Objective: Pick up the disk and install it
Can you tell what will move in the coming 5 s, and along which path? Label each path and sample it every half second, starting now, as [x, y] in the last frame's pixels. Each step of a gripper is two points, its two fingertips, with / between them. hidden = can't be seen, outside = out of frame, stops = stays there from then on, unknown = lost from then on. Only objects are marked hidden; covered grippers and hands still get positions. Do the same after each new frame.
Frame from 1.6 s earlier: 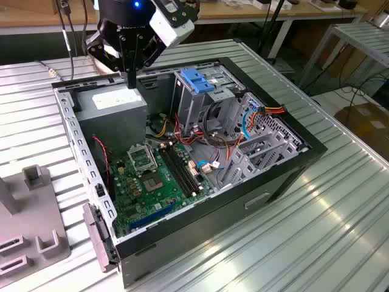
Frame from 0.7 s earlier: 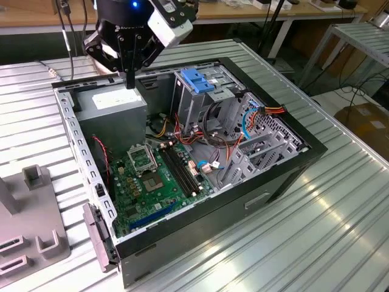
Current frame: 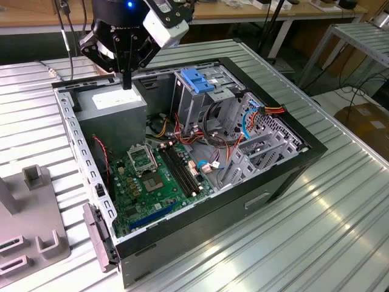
gripper: [126, 88]/[126, 88] [125, 88]/[125, 88] [124, 88]/[123, 88] [123, 88]/[122, 88] [122, 88]/[121, 89] [121, 89]/[120, 89] [120, 89]/[120, 89] stops

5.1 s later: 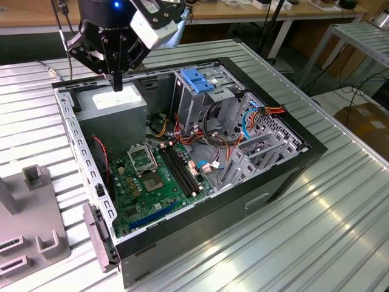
gripper: [117, 89]/[117, 89] [116, 90]/[116, 90] [114, 90]/[114, 90] [109, 91]/[109, 91] [105, 92]/[104, 92] [101, 93]/[101, 93] [98, 93]/[98, 94] [96, 94]/[96, 94] [94, 94]/[93, 94] [91, 95]/[91, 95] [88, 96]/[88, 96]

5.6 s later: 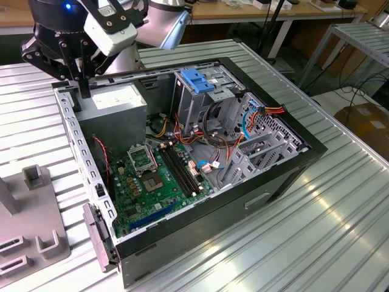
gripper: [85, 96]/[85, 96] [82, 97]/[82, 97] [78, 98]/[78, 98] [75, 98]/[75, 98] [71, 99]/[71, 99] [68, 100]/[68, 100] [65, 100]/[65, 100] [61, 101]/[60, 101] [57, 102]/[57, 102] [53, 103]/[52, 103] [49, 104]/[49, 104]

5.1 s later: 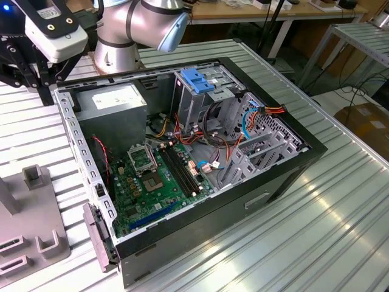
gripper: [49, 104]/[48, 104] [45, 105]/[45, 105] [40, 106]/[40, 106] [36, 106]/[35, 107] [32, 107]/[32, 107] [28, 108]/[28, 108] [24, 109]/[24, 109] [20, 110]/[19, 110] [15, 111]/[15, 111] [11, 112]/[11, 112] [7, 112]/[7, 113]

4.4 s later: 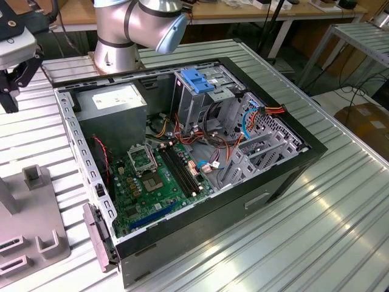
gripper: [12, 111]/[12, 112] [8, 112]/[8, 112] [4, 113]/[3, 113] outside outside outside outside outside outside outside outside

